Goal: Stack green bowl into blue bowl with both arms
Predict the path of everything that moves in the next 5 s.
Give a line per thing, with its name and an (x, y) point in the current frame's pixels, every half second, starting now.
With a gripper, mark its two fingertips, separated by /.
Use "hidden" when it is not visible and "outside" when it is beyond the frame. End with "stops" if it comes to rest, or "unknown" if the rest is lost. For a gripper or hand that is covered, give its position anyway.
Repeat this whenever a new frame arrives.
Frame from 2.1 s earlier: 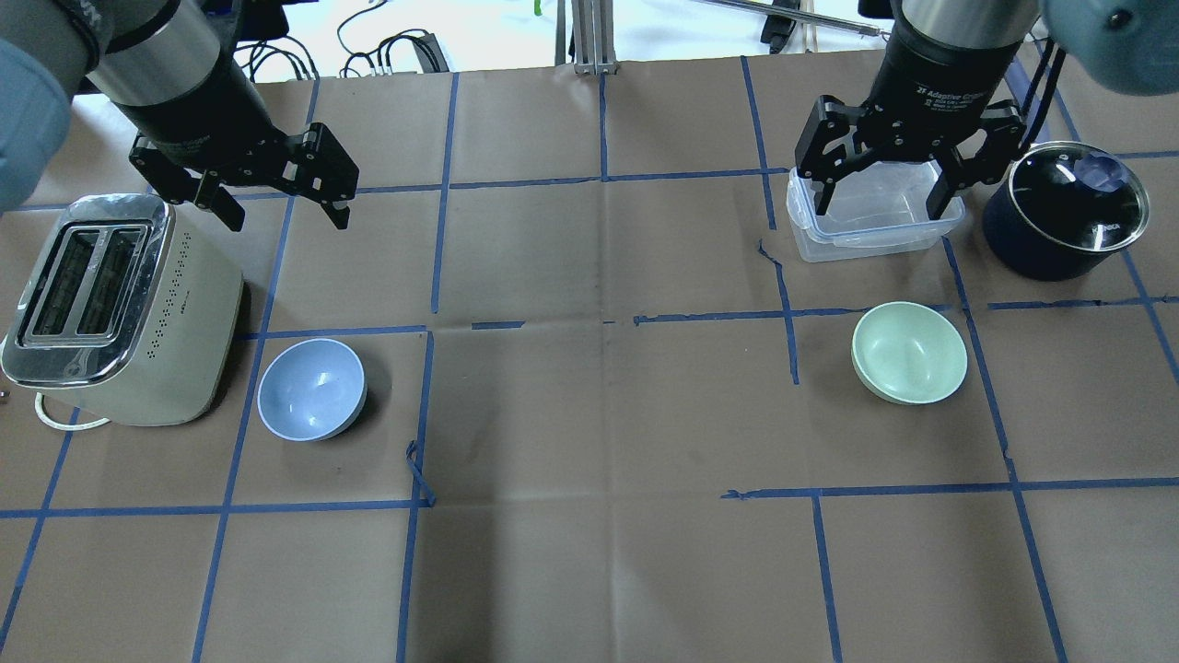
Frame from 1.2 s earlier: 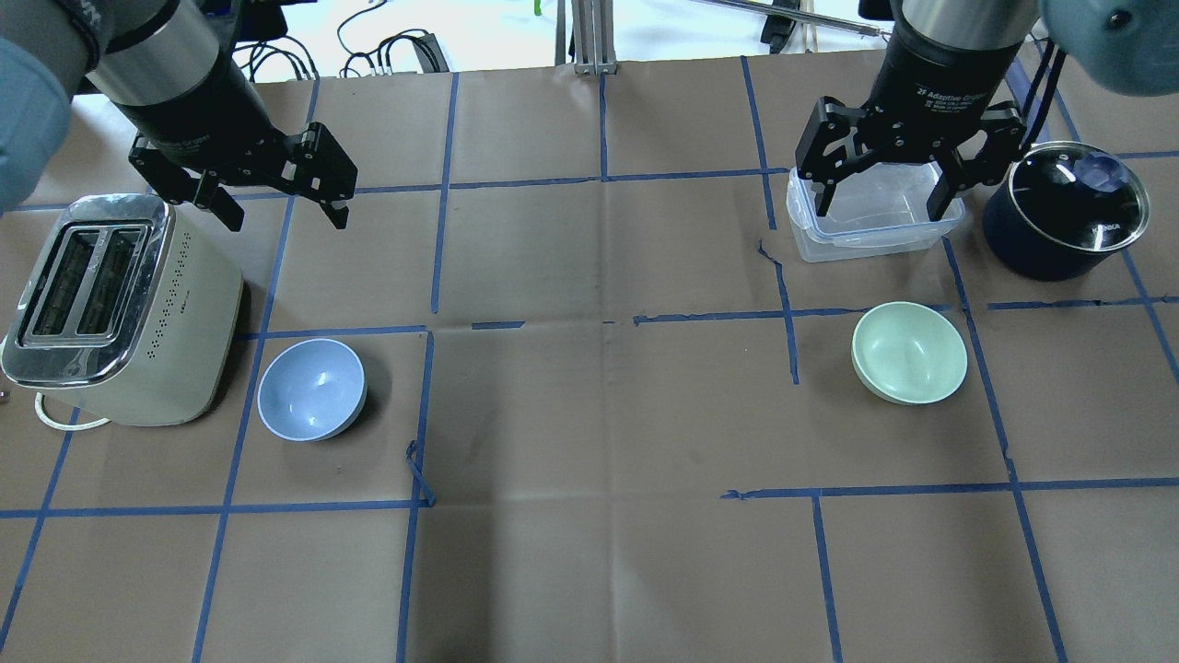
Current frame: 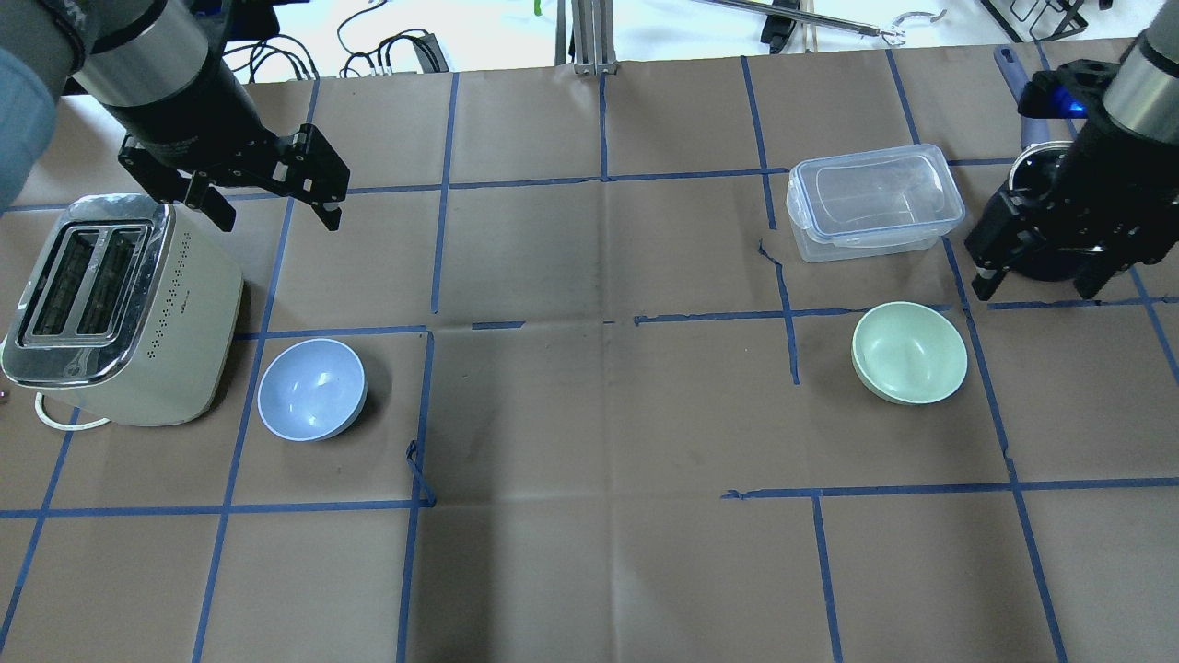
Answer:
blue bowl: (311, 389) (311, 389) (311, 389) (311, 389) (311, 389) (317, 383) (360, 353) (461, 299) (536, 290) (583, 310) (599, 311)
green bowl: (908, 354) (908, 354) (908, 354) (908, 354) (908, 354) (909, 348) (914, 328) (924, 290) (923, 255) (909, 221) (905, 214)
robot's left gripper: (235, 225)/(332, 223) (240, 269)/(327, 265) (296, 350)/(368, 351) (318, 382)/(385, 383) (333, 400)/(391, 401) (363, 402)/(371, 402) (403, 355)/(406, 355) (522, 291)/(525, 291) (606, 275)/(610, 275) (633, 300)/(636, 299) (629, 302)/(660, 298)
robot's right gripper: (976, 292)/(1071, 291) (1017, 318)/(1107, 316) (970, 323)/(1050, 325) (928, 348)/(1000, 349) (917, 365)/(984, 366) (936, 352)/(969, 352) (957, 334)/(961, 334) (975, 290)/(979, 290) (971, 255)/(975, 255) (961, 223)/(965, 223) (960, 218)/(964, 218)

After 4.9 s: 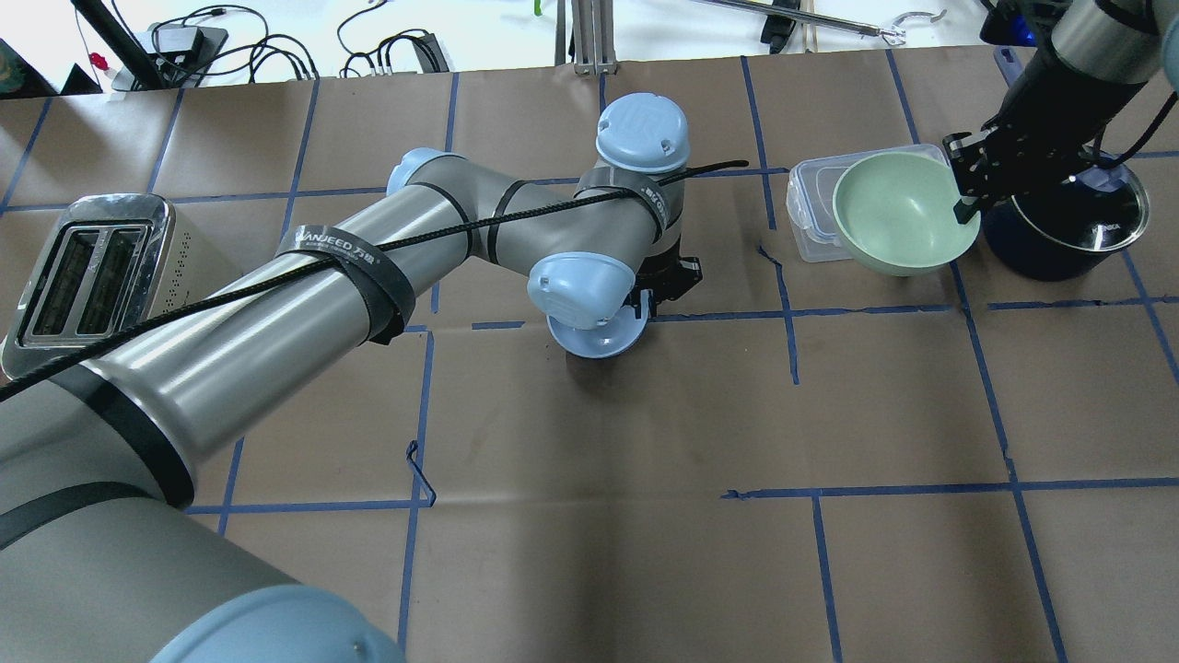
green bowl: (905, 214) (902, 215) (834, 215) (703, 224) (620, 244) (611, 269) (602, 295) (604, 305) stops
robot's left gripper: (634, 305)/(656, 302) (553, 247)/(627, 239) (403, 223)/(492, 226) (305, 223)/(399, 226) (265, 226)/(361, 225) stops
robot's right gripper: (960, 218)/(964, 218) (959, 219)/(963, 219) (906, 222)/(910, 222) (747, 231)/(751, 232) (655, 265)/(659, 266) (647, 287)/(651, 288) (649, 305)/(653, 306) (631, 293)/(671, 304) (634, 238)/(706, 258) (761, 232)/(854, 246) (816, 247)/(920, 258)

